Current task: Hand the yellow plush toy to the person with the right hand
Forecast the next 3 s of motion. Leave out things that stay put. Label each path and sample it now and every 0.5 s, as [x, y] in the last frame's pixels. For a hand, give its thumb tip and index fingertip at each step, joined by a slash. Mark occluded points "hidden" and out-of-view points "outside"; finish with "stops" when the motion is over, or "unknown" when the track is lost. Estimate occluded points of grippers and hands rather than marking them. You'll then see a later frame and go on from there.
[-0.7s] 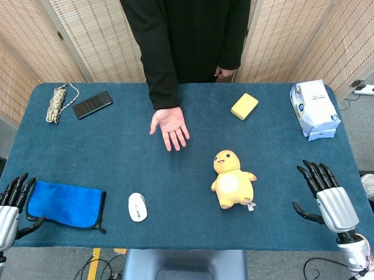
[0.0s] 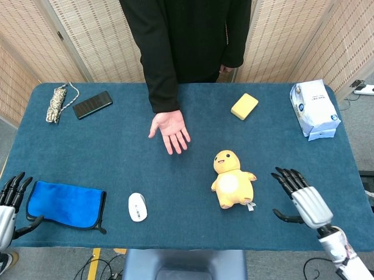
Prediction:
yellow plush toy: [232, 180] [232, 180] [229, 178] [223, 159] [203, 135] [180, 129] [178, 131]
right robot hand: [273, 209]/[271, 173] [251, 202]/[248, 170] [245, 200]/[240, 170] [240, 183]/[235, 152] [219, 161]/[216, 129] [197, 152]/[195, 120] [200, 156]/[199, 121]
human hand on the left: [149, 137]/[171, 154] [147, 138]/[169, 155] [147, 139]/[169, 156] [149, 139]/[170, 156] [153, 140]/[172, 155] [159, 137]/[172, 154] [161, 132]/[172, 153]

